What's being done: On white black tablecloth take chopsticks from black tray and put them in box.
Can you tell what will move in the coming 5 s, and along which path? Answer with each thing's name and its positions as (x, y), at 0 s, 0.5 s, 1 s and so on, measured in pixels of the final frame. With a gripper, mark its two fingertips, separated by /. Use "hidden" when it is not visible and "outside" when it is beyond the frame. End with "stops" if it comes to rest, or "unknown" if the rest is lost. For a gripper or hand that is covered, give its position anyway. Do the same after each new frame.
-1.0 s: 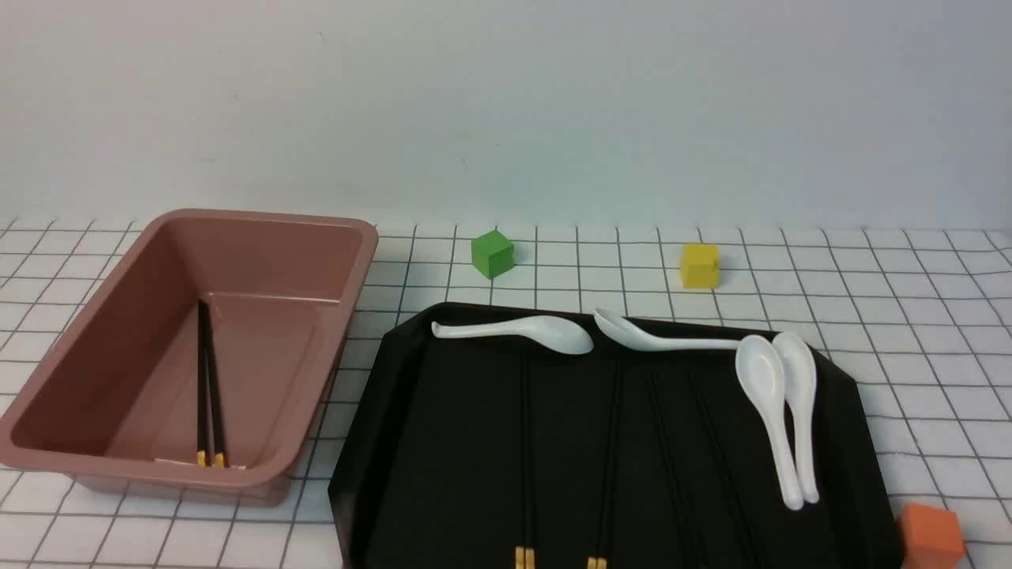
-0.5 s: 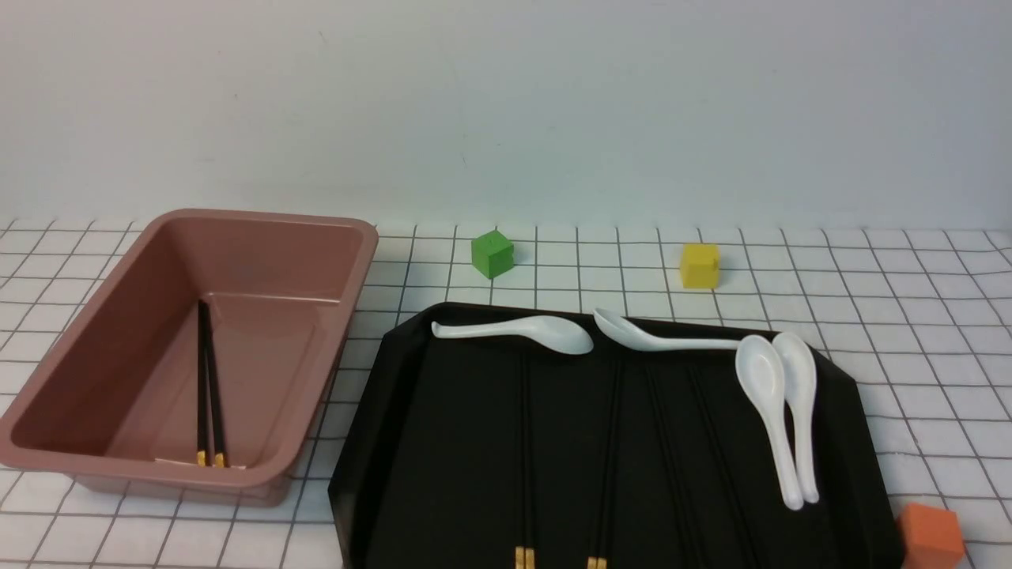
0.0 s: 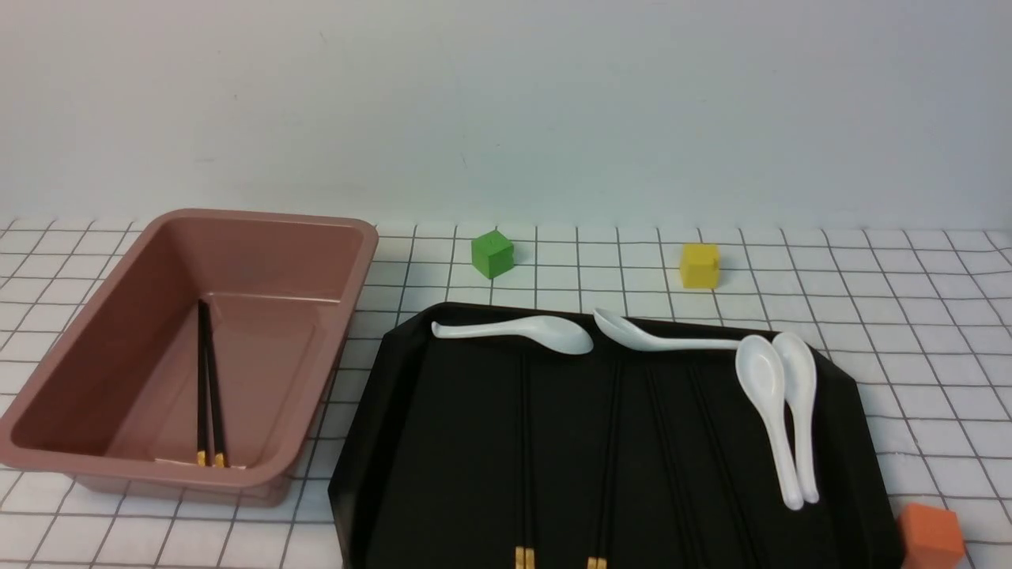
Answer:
black chopstick with gold tip: (522, 458) (522, 458) (522, 458) (522, 458) (522, 458) (522, 458) (522, 458) (521, 455) (461, 402) (256, 291) (223, 369)
black chopstick with gold tip: (528, 458) (528, 458) (528, 458) (528, 458) (528, 458) (528, 458) (528, 458) (528, 455) (469, 402) (268, 291) (242, 369)
robot's left gripper: outside outside/(92, 553) outside outside outside (408, 510)/(442, 502) (487, 505)/(536, 503) (503, 535)/(536, 534) (505, 445)/(524, 444) (219, 317)/(238, 312) (206, 380)/(237, 374)

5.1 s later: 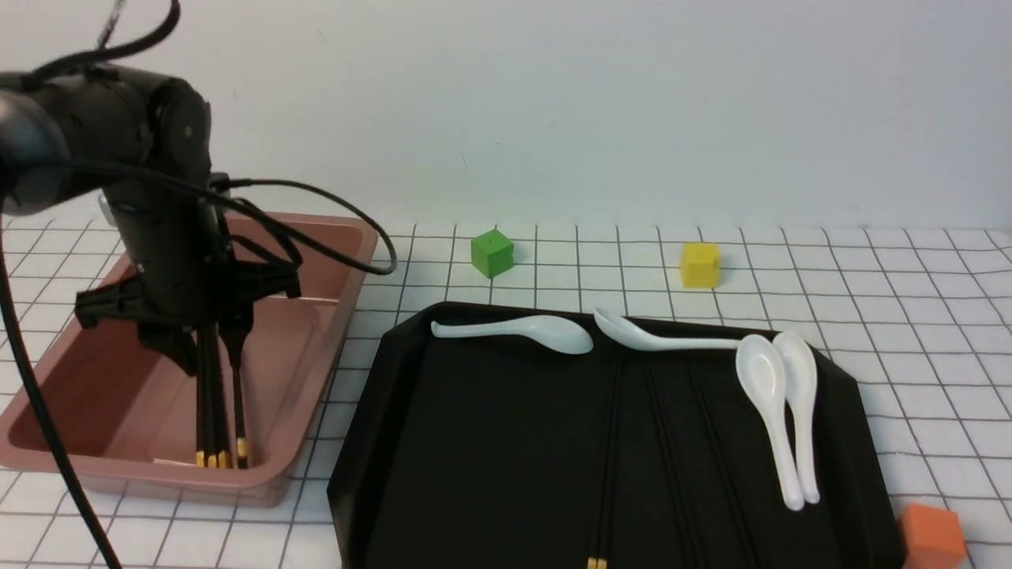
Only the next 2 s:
robot's left gripper: (195, 366)/(234, 359) (108, 234)/(108, 234) (64, 423)/(64, 423) (42, 466)/(42, 466) (36, 479)/(36, 479)

